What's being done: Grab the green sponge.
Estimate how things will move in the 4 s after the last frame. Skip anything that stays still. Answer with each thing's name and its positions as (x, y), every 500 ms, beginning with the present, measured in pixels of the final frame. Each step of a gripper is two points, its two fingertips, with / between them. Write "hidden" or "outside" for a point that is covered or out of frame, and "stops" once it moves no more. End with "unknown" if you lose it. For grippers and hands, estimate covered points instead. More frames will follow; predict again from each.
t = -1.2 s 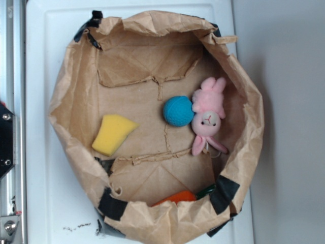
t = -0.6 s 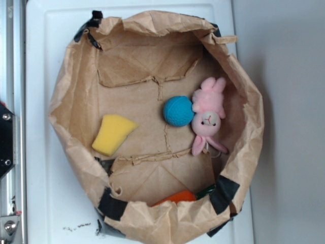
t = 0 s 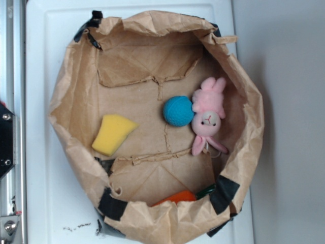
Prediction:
yellow and green sponge: (113, 134) (113, 134) (113, 134) (113, 134) (113, 134) (113, 134) (118, 134) (122, 133) (130, 128)
robot's right gripper: outside (41, 136)/(41, 222) (147, 111)/(162, 173) (124, 91)/(137, 144) (124, 93)/(136, 145) (114, 108)/(133, 150) (115, 117)/(132, 155) (132, 123)/(145, 146) (149, 125)/(162, 145)

